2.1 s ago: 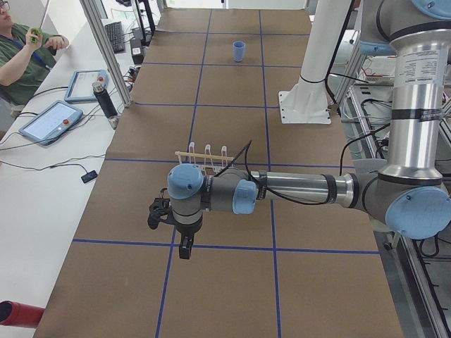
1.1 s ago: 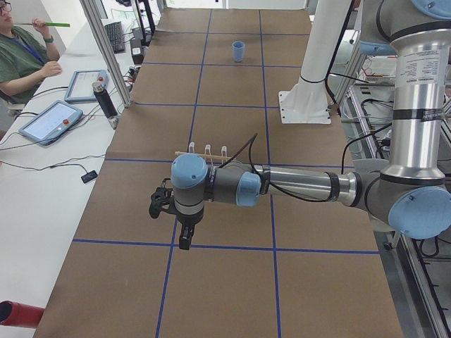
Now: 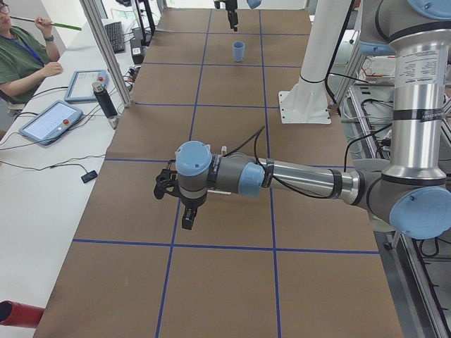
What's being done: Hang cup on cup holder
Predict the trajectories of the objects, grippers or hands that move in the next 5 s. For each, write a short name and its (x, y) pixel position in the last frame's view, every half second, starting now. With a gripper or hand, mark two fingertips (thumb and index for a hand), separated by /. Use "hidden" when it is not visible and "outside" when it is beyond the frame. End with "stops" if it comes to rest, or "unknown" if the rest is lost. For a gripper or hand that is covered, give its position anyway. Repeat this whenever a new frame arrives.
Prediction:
light blue cup: (239, 51) (239, 51) (239, 51) (239, 51) (239, 51) (239, 51) (238, 51) (234, 48) (230, 41) (227, 34) (233, 29)
robot's left gripper: (190, 224)/(197, 200) (189, 223)/(197, 199) (189, 223)/(197, 199) (189, 224)/(197, 199) (189, 224)/(197, 200) (189, 224)/(196, 200) (188, 222)/(196, 198) (180, 207)/(187, 184) (180, 179)/(183, 157) (187, 138)/(185, 116) (196, 95)/(192, 74)
robot's right gripper: (235, 31)/(231, 28) (242, 39)/(238, 36) (240, 42)/(237, 38) (239, 43)/(236, 39) (238, 46)/(235, 42) (239, 47)/(237, 45) (238, 45)/(238, 45) (232, 44)/(232, 44) (224, 40)/(224, 41) (227, 34)/(227, 34) (234, 26)/(234, 27)

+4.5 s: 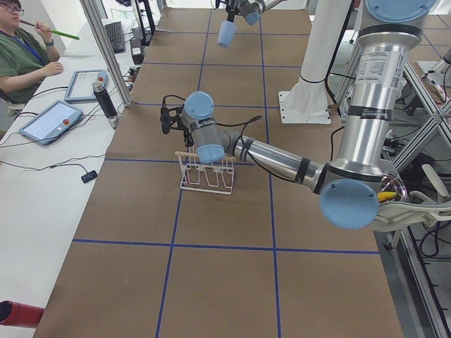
light blue cup: (226, 34) (234, 28) (241, 23) (245, 19) (249, 17) (252, 14) stops
green-handled reacher stick: (49, 30) (49, 28) (49, 26) (51, 27) (53, 28) (55, 29) (54, 31) (53, 32) (52, 34) (50, 37) (49, 39)
hand (person's left) on the right: (46, 28)/(38, 25) (49, 27)/(41, 25) (51, 26)/(44, 24) (52, 26)/(45, 24) (51, 27)/(44, 25) (51, 27)/(43, 26) (49, 29)/(41, 27) (48, 30)/(40, 28) (46, 32)/(38, 30) (43, 35)/(37, 32) (42, 36)/(35, 34)
robot's left gripper: (187, 133)/(185, 112) (197, 93)/(193, 72) (219, 63)/(216, 42) (237, 43)/(232, 23) (245, 38)/(239, 19) (251, 36)/(245, 18) (253, 33)/(247, 14) (254, 32)/(248, 14) (254, 30)/(249, 13) stops
robot's right gripper: (228, 33)/(228, 34) (235, 26)/(235, 27) (242, 25)/(242, 26) (246, 25)/(246, 26) (249, 22)/(249, 23) (250, 21)/(250, 22) (250, 22)/(250, 23) (251, 22)/(251, 23) (251, 22)/(251, 23) (251, 22)/(251, 24) (252, 16)/(249, 28)

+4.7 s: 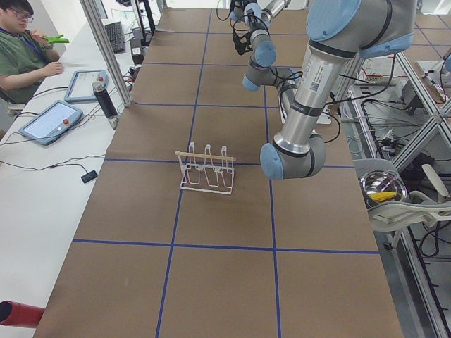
light blue cup: (253, 15) (252, 16) (252, 17) (249, 20) (237, 35) (221, 53) (202, 73) (187, 92) (184, 108) (181, 124) (185, 129)
robot's left gripper: (254, 27)/(250, 13) (255, 27)/(251, 13) (258, 28)/(254, 14) (253, 30)/(249, 15) (234, 38)/(231, 23) (212, 61)/(210, 46) (195, 79)/(194, 65) (185, 96)/(185, 82) (180, 113)/(182, 101) (179, 122)/(182, 111) (182, 127)/(184, 116)
robot's right gripper: (251, 23)/(251, 24) (253, 13)/(248, 29) (249, 11)/(244, 28) (235, 10)/(231, 25) (217, 13)/(214, 23) (201, 10)/(200, 13) (196, 7)/(195, 3) (200, 7)/(198, 1) (204, 9)/(203, 4) (206, 11)/(205, 6) (207, 13)/(206, 7)

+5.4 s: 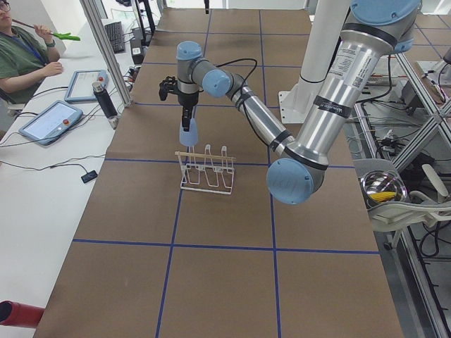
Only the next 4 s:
light blue cup: (188, 132) (190, 137) (192, 142) (193, 147) (195, 151) hidden hidden hidden (195, 151)
green-handled reacher stick: (46, 30) (45, 29) (43, 28) (40, 27) stops
hand (person's left) on the right: (45, 30)/(37, 27) (44, 30)/(36, 27) (43, 29)/(35, 26) (40, 27)/(32, 24) stops
robot's left gripper: (187, 131)/(189, 120) (186, 136)/(188, 126) (190, 141)/(192, 130) (186, 142)/(189, 128) (171, 160)/(177, 145) (174, 200)/(179, 180) (188, 222)/(191, 200) (197, 241)/(198, 217) (197, 244)/(197, 220)
robot's right gripper: (207, 13)/(206, 8) (207, 16)/(206, 10) (208, 18)/(207, 12) (211, 19)/(211, 14) (213, 19)/(212, 12) (213, 16)/(213, 9) (215, 11)/(216, 5) (218, 8)/(219, 2) (218, 7)/(220, 1)

